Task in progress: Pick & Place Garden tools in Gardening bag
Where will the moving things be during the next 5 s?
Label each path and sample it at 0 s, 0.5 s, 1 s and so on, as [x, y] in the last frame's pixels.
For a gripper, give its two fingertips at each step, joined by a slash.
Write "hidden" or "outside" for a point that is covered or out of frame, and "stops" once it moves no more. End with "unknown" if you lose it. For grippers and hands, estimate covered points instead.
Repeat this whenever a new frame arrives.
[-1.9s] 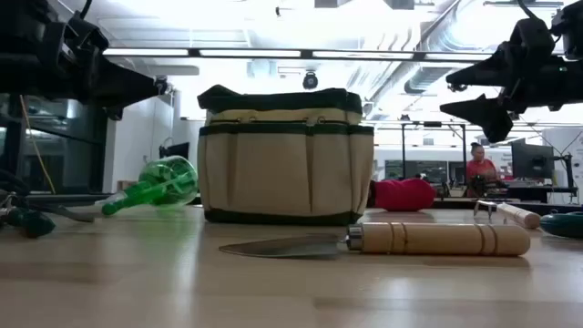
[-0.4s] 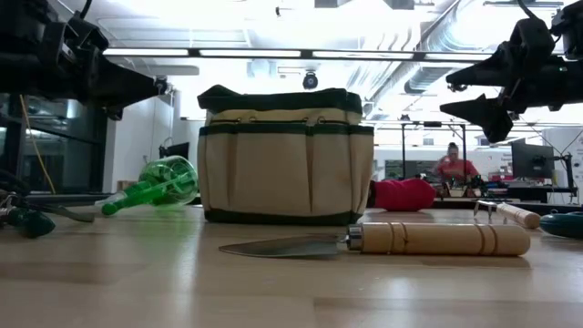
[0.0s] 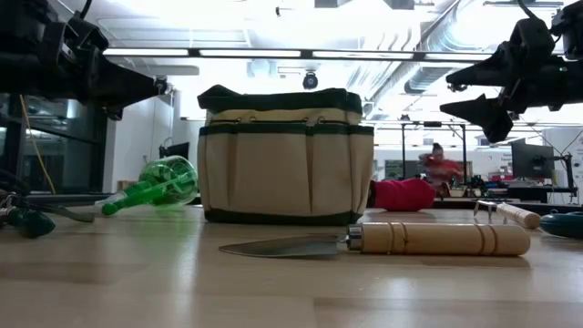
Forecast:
robot's right gripper: [446, 84]/[441, 109] [446, 83]/[441, 109] [446, 84]/[441, 109] [446, 83]/[441, 109] [445, 76]/[443, 113] [460, 50]/[458, 91] [459, 34]/[475, 70] [518, 37]/[566, 71] outside outside outside

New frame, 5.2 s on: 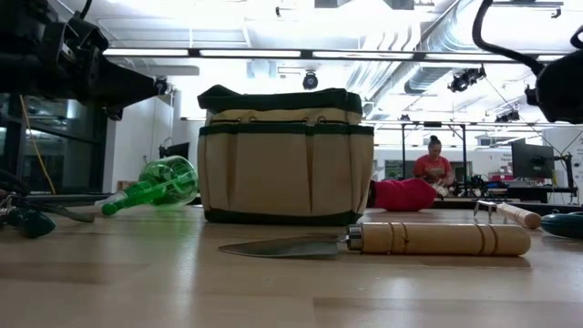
dark green garden shears: [572, 225] [573, 225] [573, 225] [574, 225] [574, 225] [574, 225] [575, 225] [575, 224] [576, 226] [552, 212] [521, 193]
robot's right gripper: outside outside outside outside outside outside outside outside outside outside [495, 68]/[495, 68]

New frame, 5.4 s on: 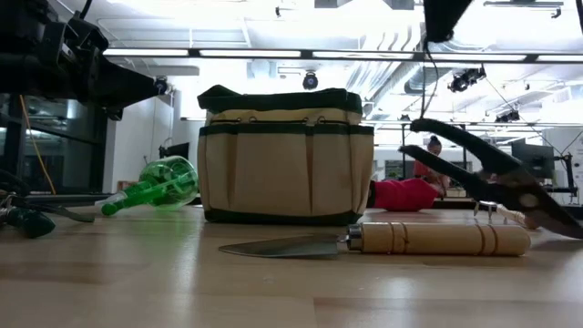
dark green garden shears: [496, 179] [417, 147] [396, 124] [386, 95] [359, 58] [349, 48] [352, 53] [356, 53] [352, 58] [345, 51] [346, 52]
robot's right gripper: [440, 44]/[441, 44] [419, 14]/[419, 14] [411, 7]/[411, 7] outside outside outside outside outside outside outside outside

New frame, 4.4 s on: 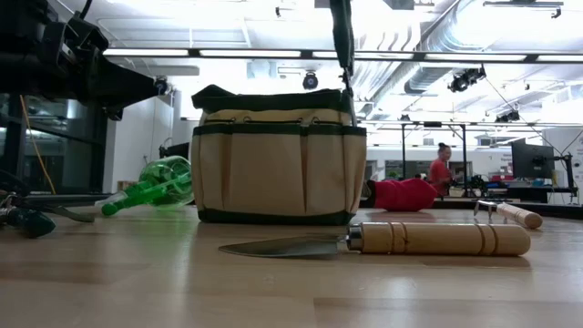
dark green garden shears: [344, 51] [347, 52] [343, 51] [330, 45] [325, 49] [329, 58] [363, 78] [381, 89] [377, 98] [370, 110] [368, 118]
beige and green gardening bag: [278, 158] [277, 158] [278, 158] [268, 156] [266, 156] [266, 156] [271, 156] [281, 156] [286, 156] stops
robot's right gripper: outside outside outside outside outside outside outside outside outside outside [368, 12]/[368, 12]

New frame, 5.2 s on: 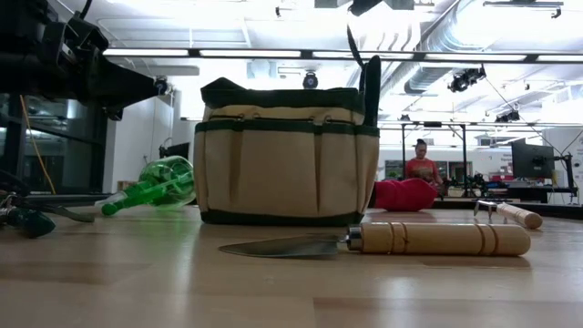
dark green garden shears: [369, 121] [367, 134] stops
robot's left gripper: [158, 92]/[153, 84] [158, 92]/[153, 84] [158, 92]/[153, 84] [158, 92]/[153, 84] [158, 92]/[153, 84] [158, 92]/[153, 84] [158, 92]/[153, 84] [158, 92]/[153, 84] [158, 92]/[153, 84] [161, 99]/[161, 97] [162, 99]/[161, 96]
robot's right gripper: [357, 15]/[357, 15] [354, 36]/[354, 37] [353, 50]/[353, 50] [355, 50]/[358, 53] [358, 43]/[368, 51] [377, 27]/[385, 38] [413, 40]/[431, 50] [457, 68]/[478, 69] [486, 99]/[509, 102] [453, 62]/[460, 72] [452, 61]/[448, 72]

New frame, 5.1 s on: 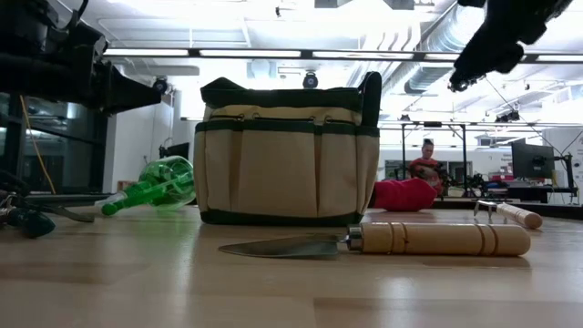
robot's left gripper: [162, 99]/[161, 95] [159, 97]/[157, 85] [158, 97]/[157, 82] [148, 77]/[144, 59] [145, 44]/[142, 26] [143, 77]/[147, 62] [104, 135]/[118, 125] [108, 179]/[129, 169] [62, 190]/[110, 182] [58, 220]/[110, 215] [48, 234]/[84, 234]
robot's right gripper: [455, 70]/[451, 82] [466, 76]/[458, 88] [474, 57]/[465, 71] stops

